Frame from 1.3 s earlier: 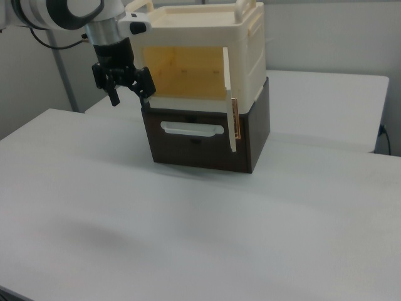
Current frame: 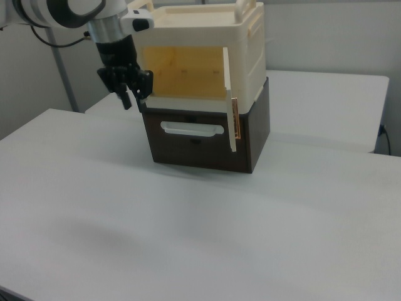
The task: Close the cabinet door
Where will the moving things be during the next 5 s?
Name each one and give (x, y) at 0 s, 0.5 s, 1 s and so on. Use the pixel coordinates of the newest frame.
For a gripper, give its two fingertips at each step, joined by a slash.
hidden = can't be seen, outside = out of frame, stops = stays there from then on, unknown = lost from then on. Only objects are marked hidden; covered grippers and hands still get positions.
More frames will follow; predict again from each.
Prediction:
cream cabinet door with copper handle: (230, 98) (230, 98) (230, 98) (230, 98) (230, 98) (222, 94) (208, 86) (194, 79) (187, 75) stops
gripper: (145, 111)/(129, 108) (176, 87)/(176, 87) (220, 64)/(220, 64) (260, 75)/(260, 75) (279, 101)/(278, 101) (261, 107)/(261, 107) (224, 97)/(223, 97) (203, 76)/(203, 76) (198, 64)/(198, 64) (186, 80)/(186, 79) (154, 107)/(145, 104)

